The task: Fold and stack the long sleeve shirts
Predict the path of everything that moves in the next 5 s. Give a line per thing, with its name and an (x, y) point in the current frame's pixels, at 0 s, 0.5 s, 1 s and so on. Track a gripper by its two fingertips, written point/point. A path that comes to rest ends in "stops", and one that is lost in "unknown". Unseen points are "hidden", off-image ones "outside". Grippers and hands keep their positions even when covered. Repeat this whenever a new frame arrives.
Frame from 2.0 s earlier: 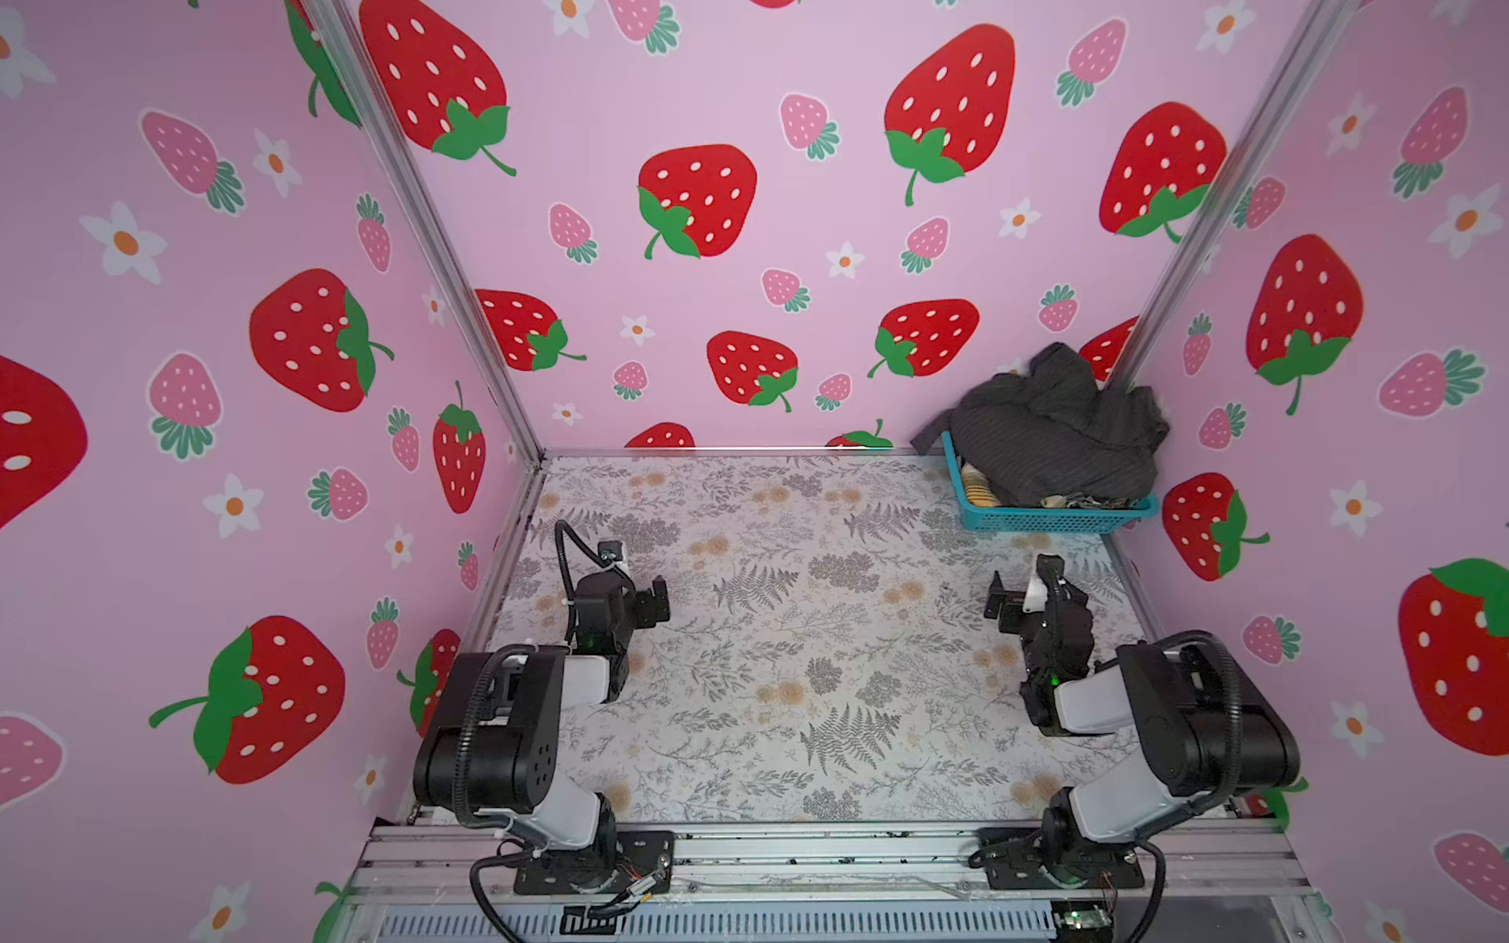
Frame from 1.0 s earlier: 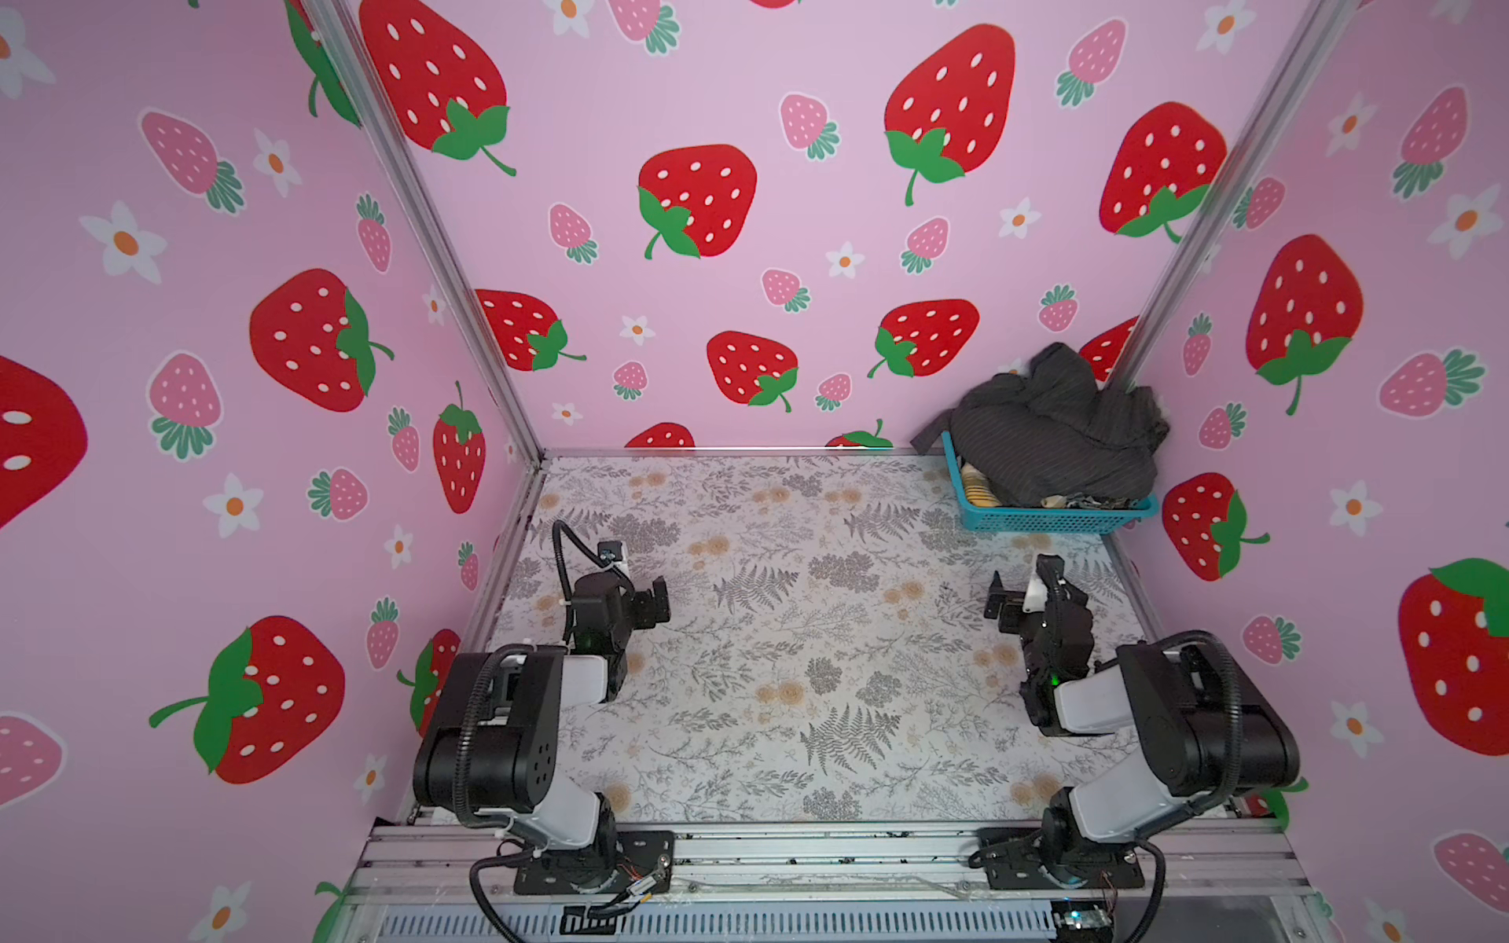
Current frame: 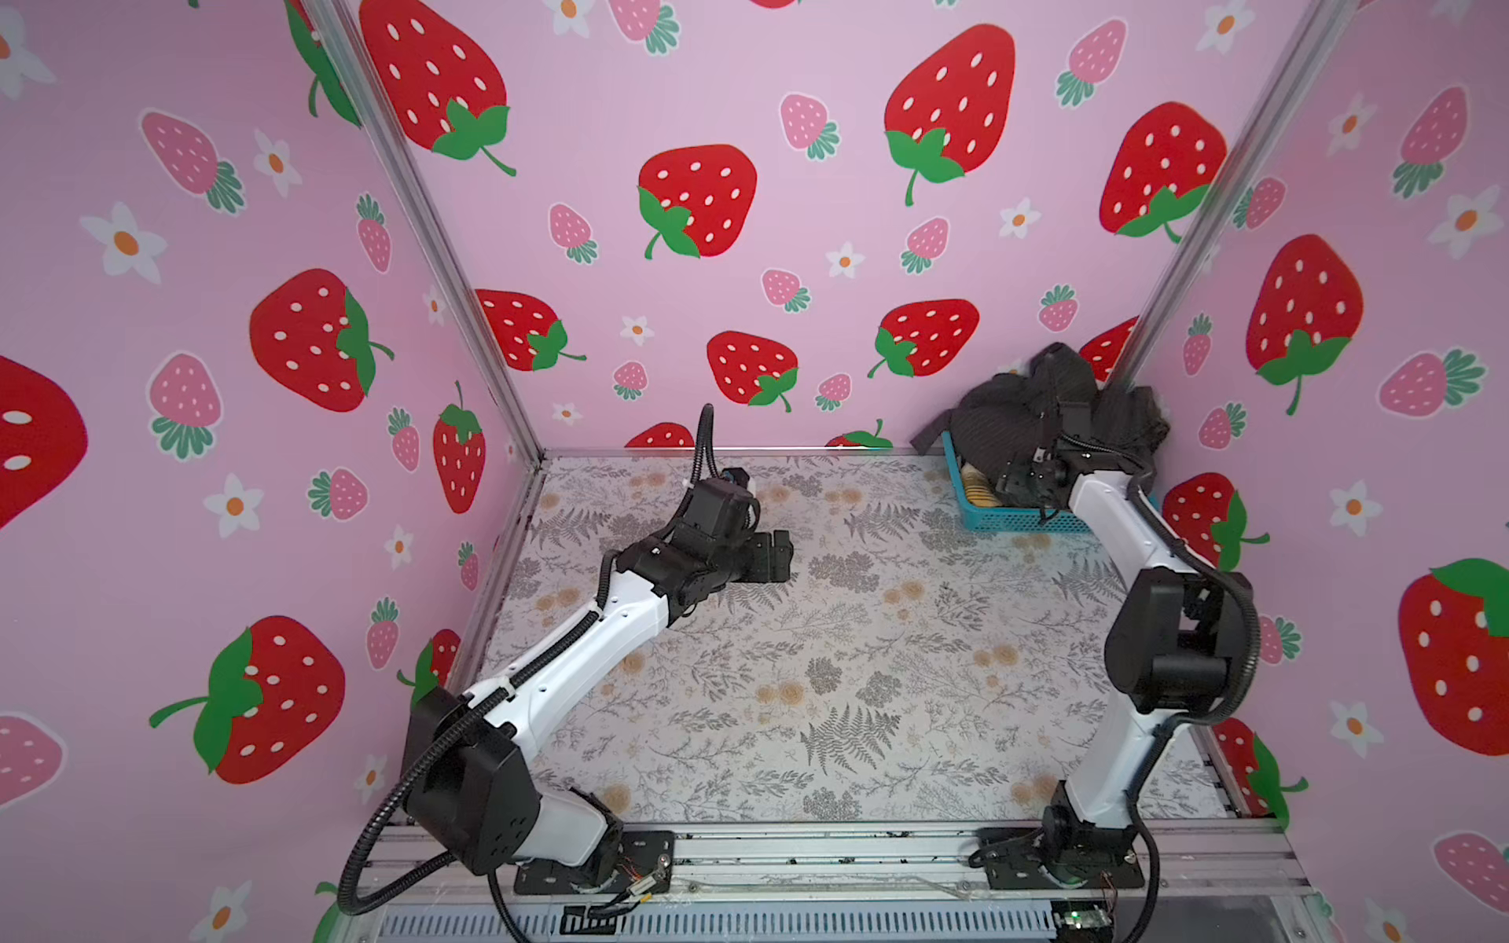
dark grey long sleeve shirt: (1049, 434) (1045, 427) (894, 550) (830, 665) (830, 665) (822, 653) (734, 570) (714, 553) (733, 549) stops
robot's left gripper: (738, 547)/(791, 547) (738, 543)/(787, 543) (698, 498)/(753, 486) (688, 569)/(738, 553) (693, 643)/(749, 628) (726, 583)/(727, 583) (701, 355)/(702, 355) (714, 389)/(715, 388) (724, 342)/(725, 341) (734, 344)/(735, 343) (747, 349)/(747, 348)
robot's right gripper: (1009, 473)/(1051, 488) (1008, 449)/(1009, 449) (858, 432)/(858, 432) (932, 549)/(968, 552) (888, 590)/(936, 591) (870, 629)/(913, 630) (841, 629)/(880, 630) (787, 527)/(830, 521) (736, 541)/(784, 534) (754, 592)/(795, 599) (733, 569)/(770, 582)

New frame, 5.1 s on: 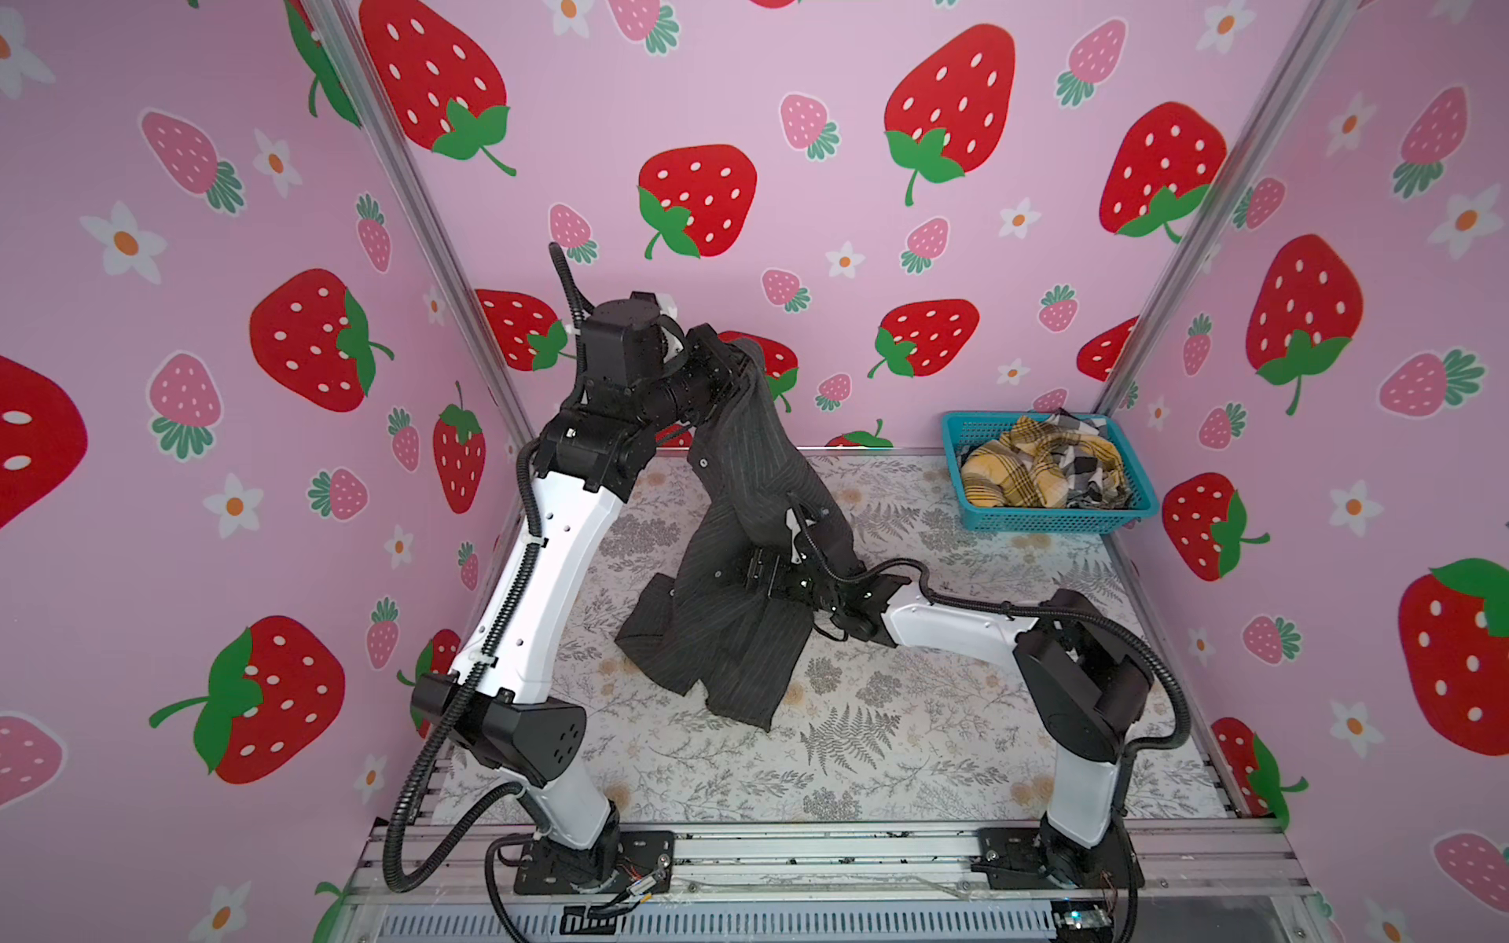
dark grey long sleeve shirt: (740, 552) (740, 551) (740, 549) (736, 557) (740, 495) (749, 513) (768, 550) (791, 585) stops
robot's left gripper: (749, 350)/(749, 349) (754, 351)/(754, 350) (750, 349)/(751, 348) (666, 414)/(667, 414) (553, 380)/(553, 379) (520, 421)/(520, 420) (710, 663)/(711, 662) (784, 632)/(787, 631) (805, 551)/(833, 534) (624, 596)/(637, 578) (609, 624)/(619, 607)
robot's right gripper: (738, 560)/(778, 573) (755, 548)/(805, 555) (755, 549)/(794, 551) (874, 547)/(875, 547) (853, 348)/(854, 348) (916, 367)/(917, 366) (949, 608)/(960, 607) (892, 627)/(939, 623) (824, 660)/(865, 642) (716, 716)/(744, 693) (736, 702)/(737, 702)

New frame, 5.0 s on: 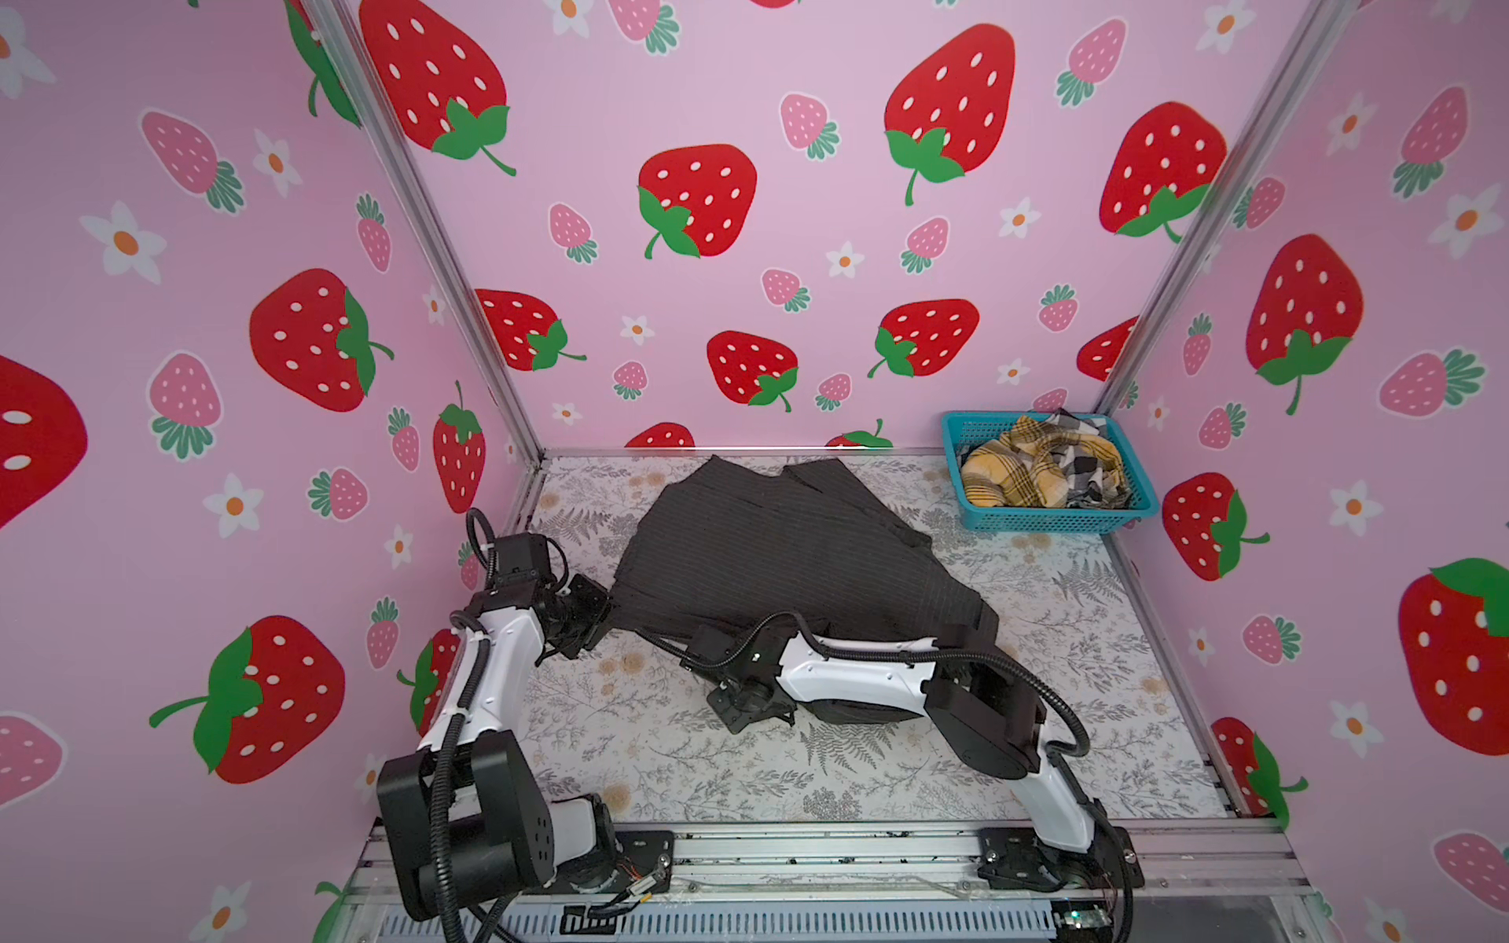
dark grey long sleeve shirt: (797, 585) (796, 585) (795, 585) (768, 556) (753, 558) (740, 566) (736, 570) (743, 558) stops
robot's left gripper: (609, 623)/(619, 607) (614, 638)/(632, 608) (621, 623)/(642, 591) (635, 596)/(636, 596) (616, 610)/(616, 610) (615, 682)/(631, 661) (592, 661)/(615, 636) (625, 582)/(633, 573) (605, 586)/(623, 560) (584, 688)/(610, 645) (589, 694)/(608, 661)
robot's right gripper: (737, 702)/(738, 702) (797, 576)/(797, 576) (933, 654)/(933, 654) (922, 592)/(922, 592) (936, 454)/(936, 454) (1030, 597)/(1030, 597) (906, 668)/(906, 668) (895, 654)/(895, 654) (728, 703)/(728, 703) (769, 674)/(800, 645) (888, 608)/(922, 615)

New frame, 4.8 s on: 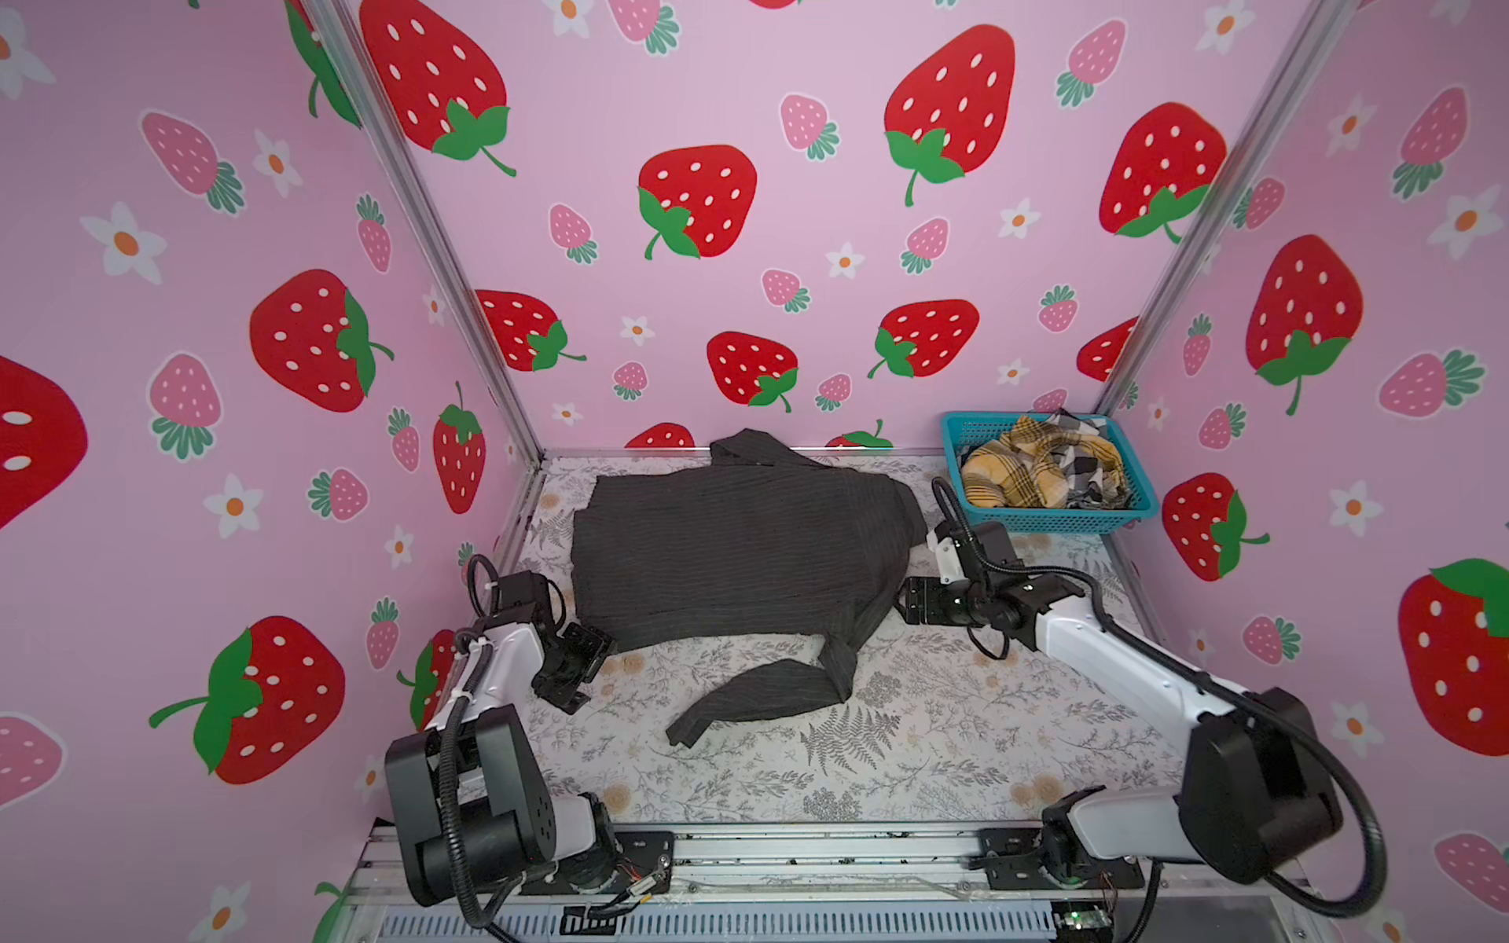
dark grey long sleeve shirt: (747, 559) (747, 559) (747, 559) (747, 559) (747, 559) (774, 570) (790, 582) stops
robot's left gripper: (588, 694)/(612, 653) (591, 689)/(608, 660) (597, 660)/(602, 651) (588, 663)/(603, 644) (584, 662)/(607, 635) (602, 649)/(602, 649) (601, 692)/(616, 674) (624, 685)/(642, 665) (633, 679)/(639, 673) (628, 675)/(628, 675) (624, 674)/(624, 674)
robot's right gripper: (891, 599)/(931, 604) (880, 595)/(907, 602) (916, 585)/(916, 585) (941, 638)/(951, 641) (890, 578)/(904, 585) (938, 607)/(938, 607) (952, 636)/(984, 648) (936, 659)/(972, 669) (927, 662)/(965, 677) (925, 678)/(946, 688) (946, 674)/(947, 674)

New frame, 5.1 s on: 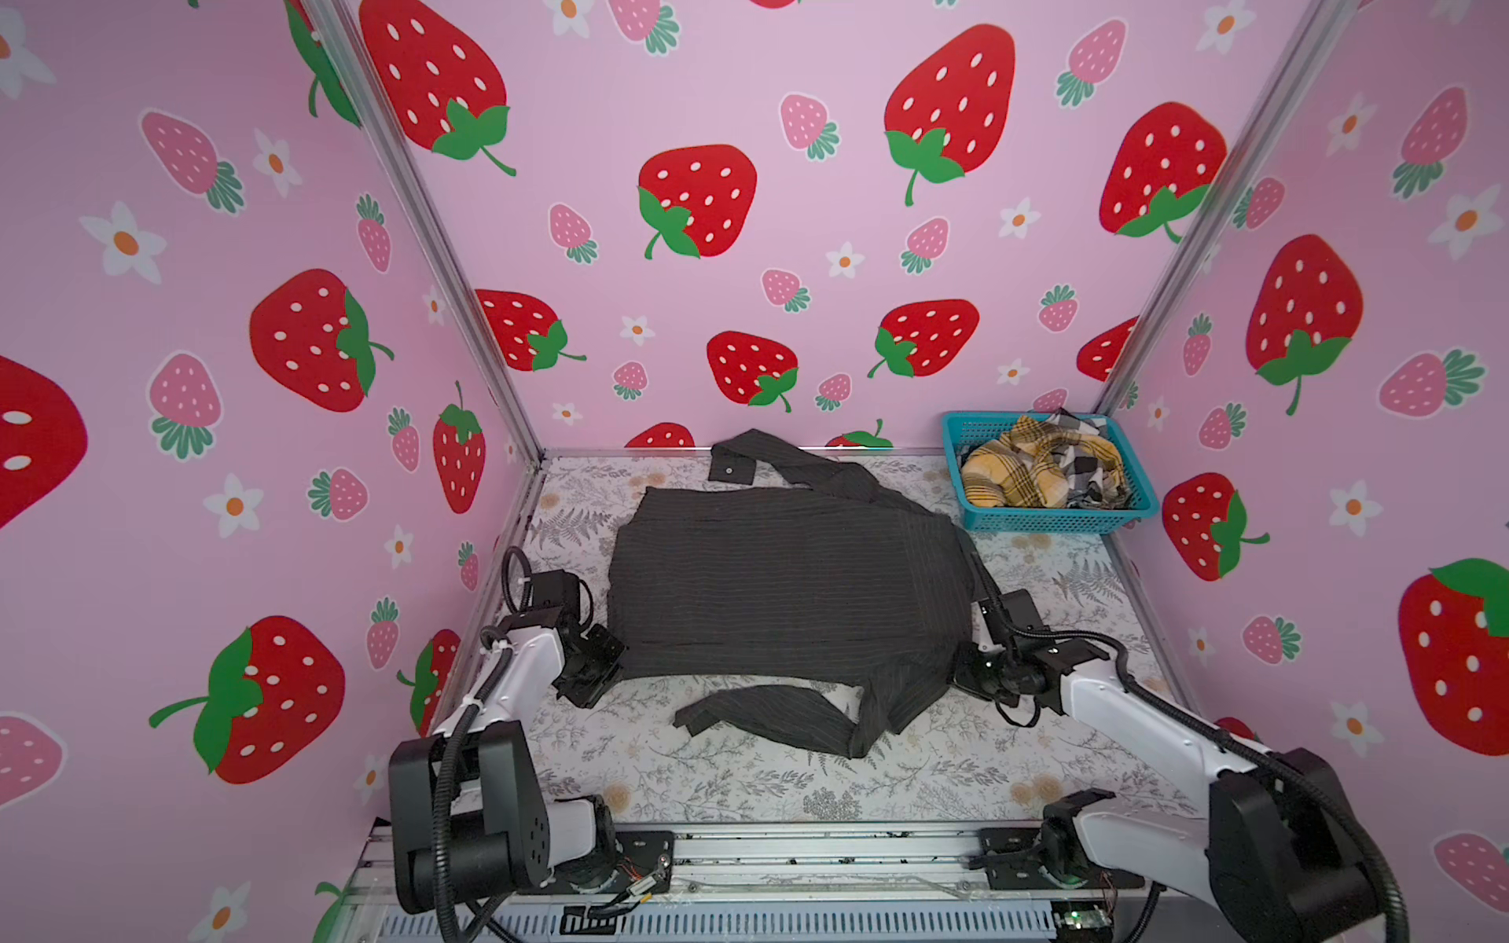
robot's left gripper: (619, 676)/(619, 676) (623, 689)/(623, 689) (628, 698)/(628, 698) (628, 697)/(628, 697) (618, 696)/(618, 696) (615, 658)/(615, 658) (602, 617)/(622, 584) (695, 638)/(725, 620) (743, 687)/(777, 683) (760, 751)/(796, 763) (818, 735)/(818, 735)
robot's right gripper: (953, 676)/(953, 676) (948, 667)/(962, 673) (925, 710)/(958, 722) (944, 686)/(960, 693) (952, 684)/(952, 684) (946, 619)/(946, 619) (890, 554)/(925, 566) (876, 684)/(920, 680) (890, 683)/(894, 683) (872, 630)/(911, 636) (937, 593)/(966, 604)

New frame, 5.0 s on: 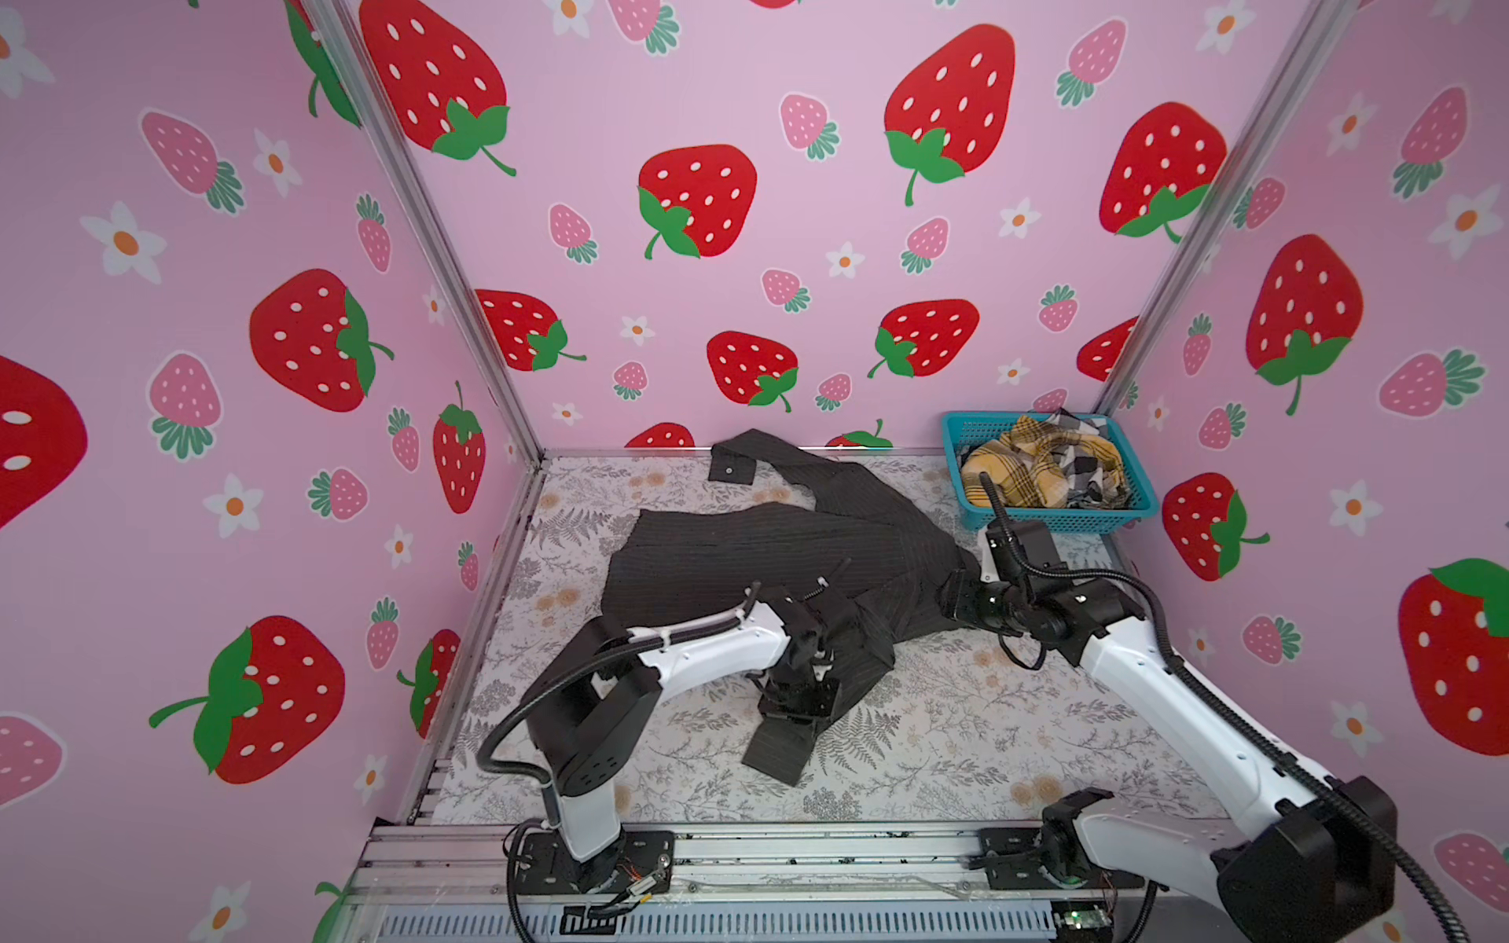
robot's left gripper: (818, 735)/(818, 735) (925, 532)/(925, 532) (922, 528)/(922, 528) (919, 530)/(919, 530) (862, 519)/(876, 488) (787, 501)/(821, 489) (811, 512)/(847, 521) (837, 504)/(854, 510) (814, 490)/(815, 490) (773, 434)/(773, 434) (741, 427)/(741, 426)
robot's right gripper: (937, 593)/(966, 604) (906, 587)/(951, 591) (905, 599)/(951, 603) (914, 575)/(942, 575) (958, 457)/(959, 457) (887, 497)/(887, 497) (852, 493)/(852, 493) (839, 501)/(839, 500) (837, 499)/(880, 479) (911, 584)/(961, 597) (872, 577)/(909, 595)

